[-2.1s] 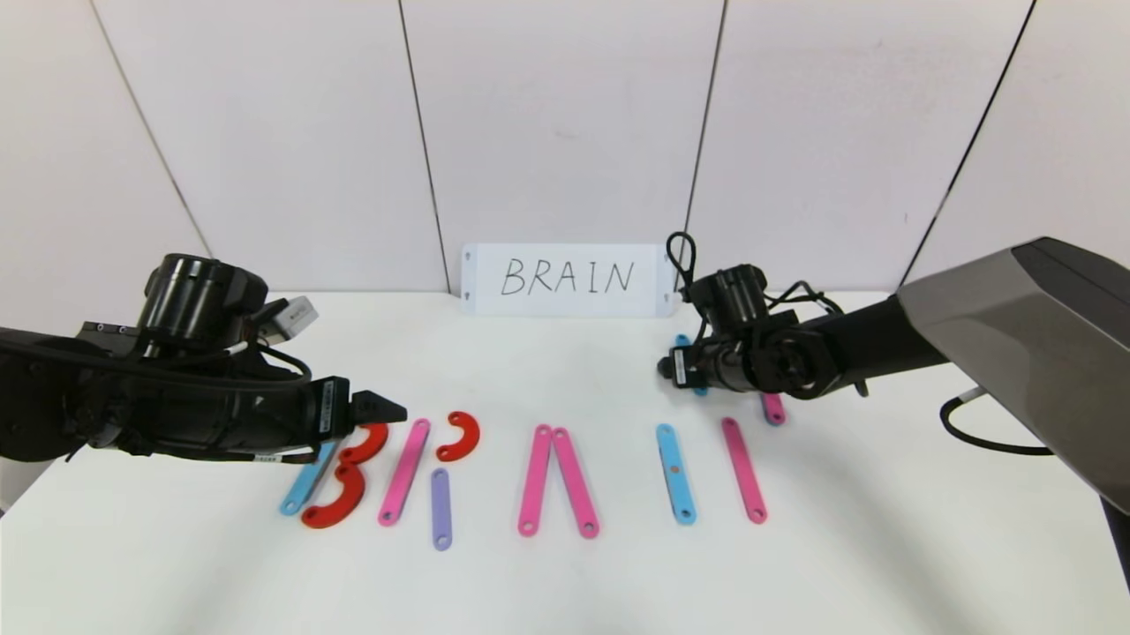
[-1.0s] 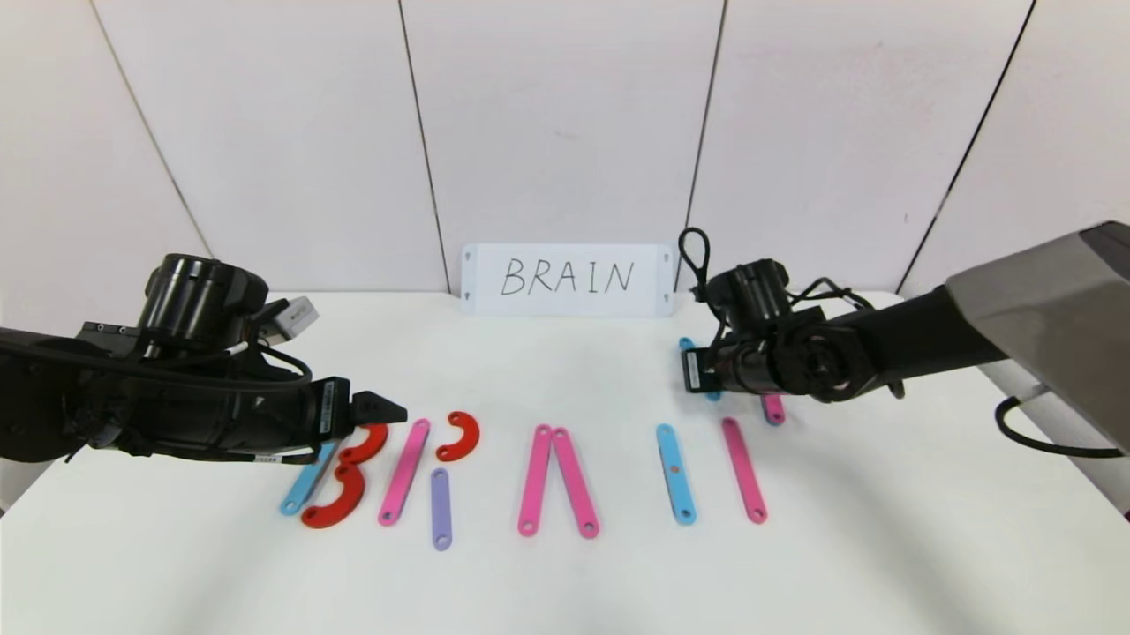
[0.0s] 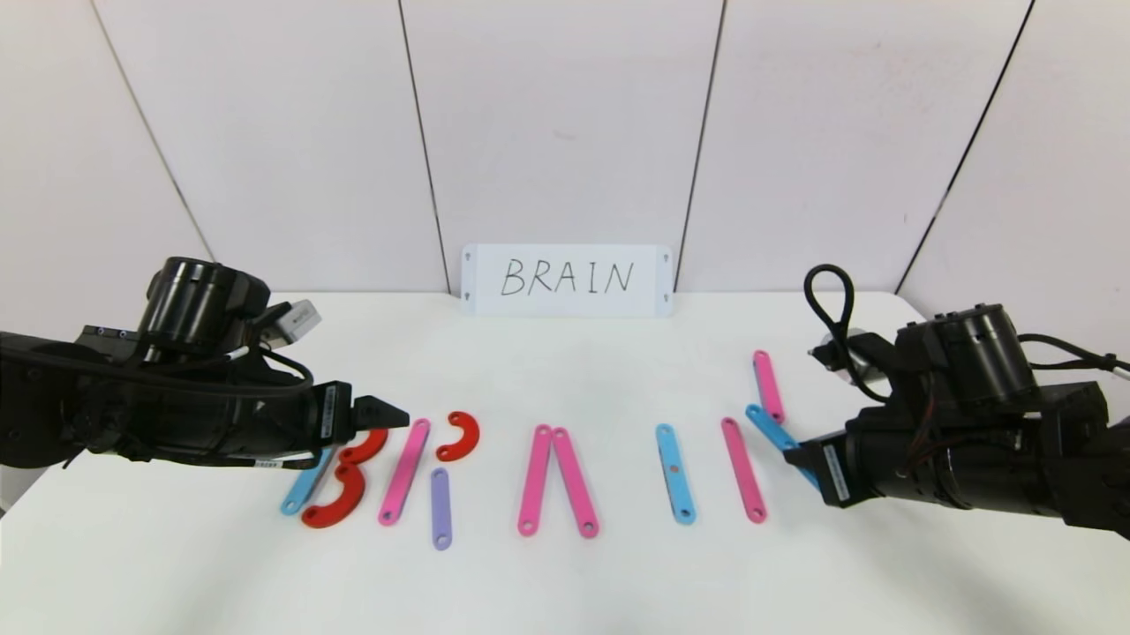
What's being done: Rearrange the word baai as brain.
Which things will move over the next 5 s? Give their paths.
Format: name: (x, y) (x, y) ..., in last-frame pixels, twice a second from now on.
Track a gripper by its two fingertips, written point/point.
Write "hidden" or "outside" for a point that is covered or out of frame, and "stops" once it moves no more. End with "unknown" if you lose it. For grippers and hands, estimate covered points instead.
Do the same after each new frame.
blue plastic strip: (787, 450) (788, 460) (789, 470) (788, 474) (786, 469) stops
robot's right gripper: (787, 453)/(798, 450) (794, 473)/(803, 469) (788, 476)/(797, 472) (788, 480)/(797, 476) (785, 471)/(794, 467) (784, 468)/(793, 464) (778, 470)/(800, 461) (764, 468)/(823, 445) (753, 462)/(814, 442) (738, 463)/(799, 445) (726, 465)/(787, 447)

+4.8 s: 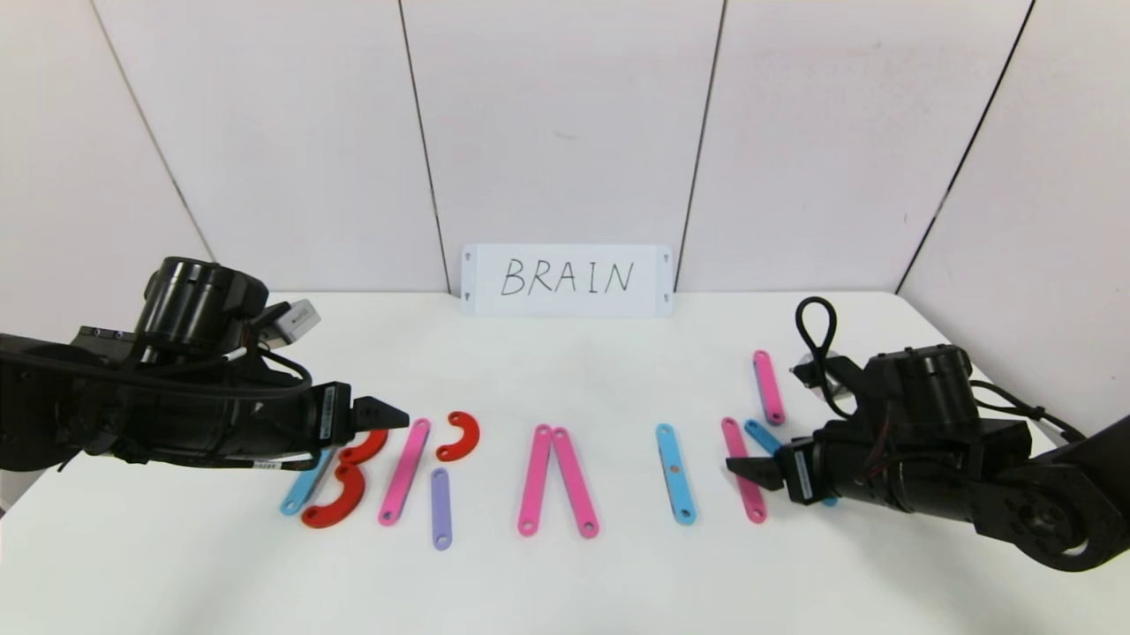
robot's right gripper: (731, 464)/(792, 447) (722, 462)/(783, 444) (725, 463)/(786, 446) (730, 469)/(794, 452) (726, 475)/(792, 461) (721, 468)/(787, 454) (716, 449)/(781, 437) (712, 446)/(776, 434) (709, 447)/(772, 435) (701, 447)/(764, 434) (697, 446)/(760, 433)

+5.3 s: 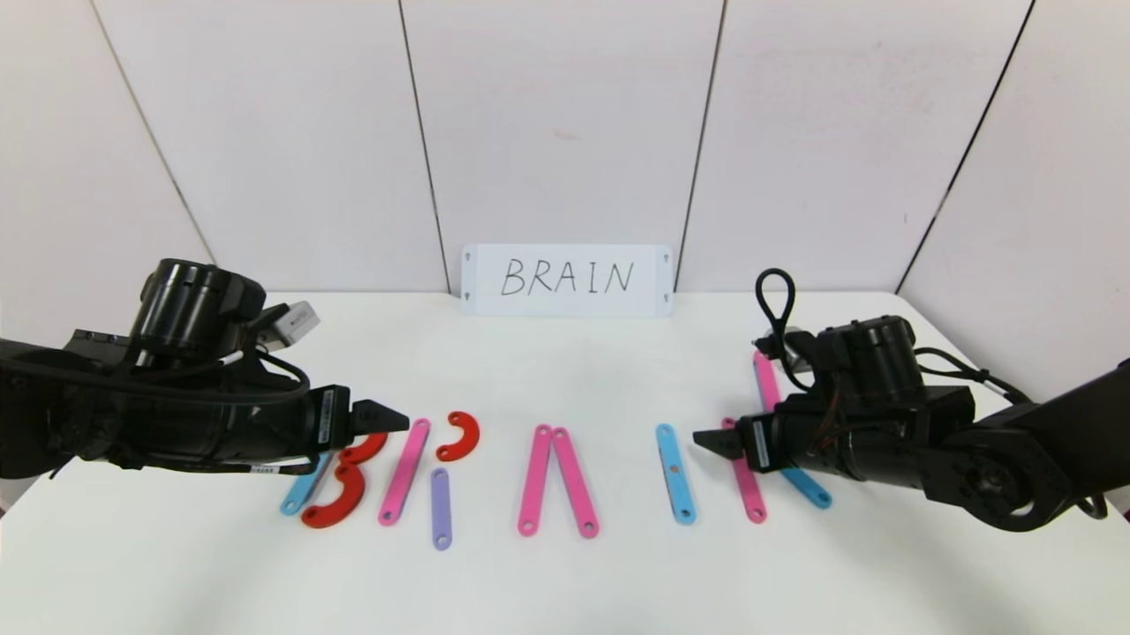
pink plastic strip: (768, 386) (768, 386) (768, 386) (768, 386) (767, 388) (774, 397) (789, 413) (799, 430) (803, 436) (808, 442) (812, 446)
robot's right gripper: (699, 437)/(763, 424) (718, 398)/(787, 389) (731, 390)/(800, 386) (736, 394)/(790, 391) (758, 394)/(769, 394) (768, 403)/(779, 403) (781, 421)/(792, 421) (793, 435)/(804, 435) (795, 441)/(806, 442) (800, 446)/(811, 446) (804, 454)/(815, 454)

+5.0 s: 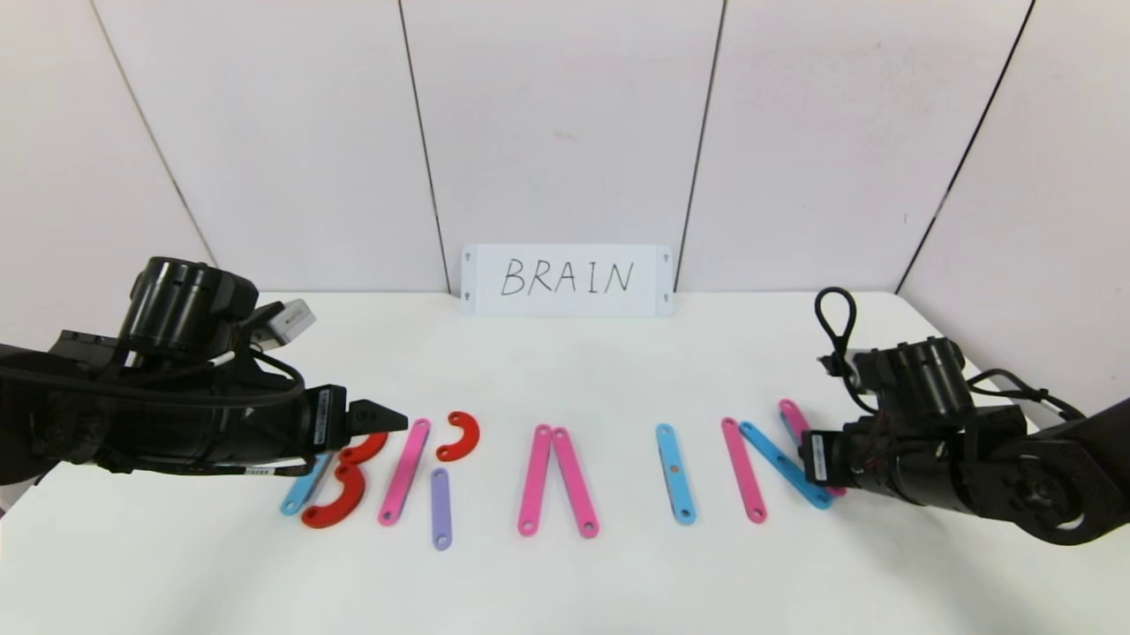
robot's left gripper: (328, 438)/(400, 424) (328, 438)/(400, 424) (327, 439)/(399, 425) (327, 439)/(399, 425) (327, 440)/(400, 426) (327, 440)/(400, 426) (327, 439)/(400, 426) (327, 439)/(400, 426) (327, 439)/(399, 425) (322, 431)/(395, 418) (272, 393)/(349, 391)
robot's right gripper: (804, 454)/(815, 454) (805, 456)/(817, 456) (808, 459)/(820, 460) (814, 459)/(827, 460) (814, 459)/(826, 459) (813, 460)/(826, 461) (793, 455)/(851, 460) (780, 444)/(860, 454) (762, 440)/(840, 449) (760, 425)/(839, 432) (811, 400)/(900, 403)

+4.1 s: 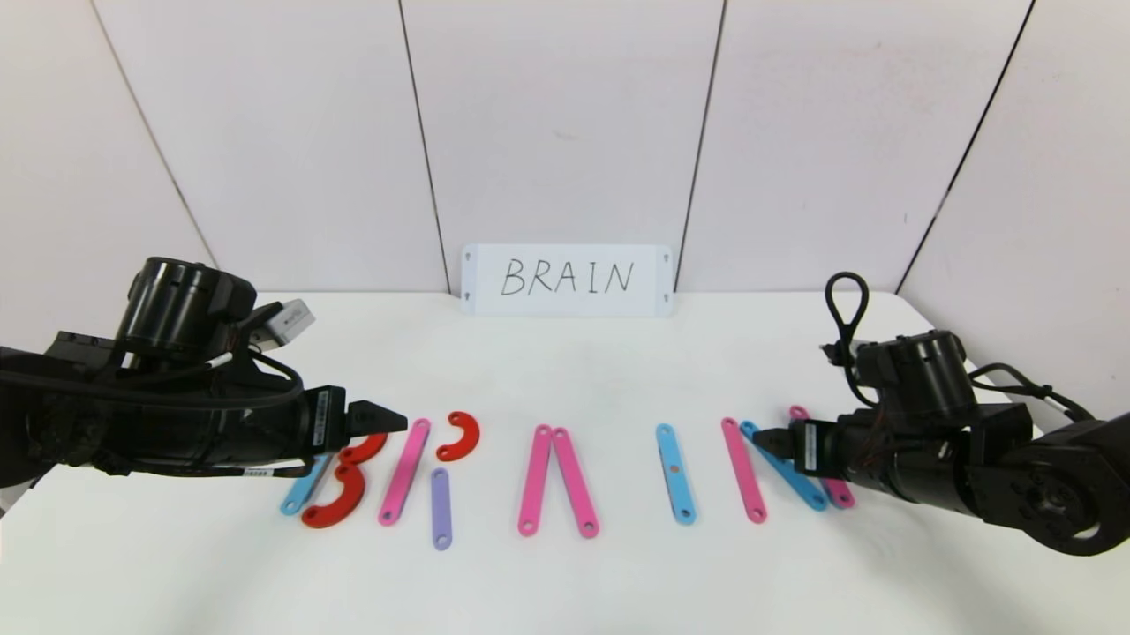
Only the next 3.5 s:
robot's left gripper: (327, 439)/(399, 425) (318, 421)/(391, 409) (239, 388)/(318, 394) (54, 487)/(141, 542) outside outside outside outside
robot's right gripper: (759, 440)/(836, 448) (765, 414)/(845, 419) (844, 405)/(938, 407) (1047, 491)/outside outside outside outside outside

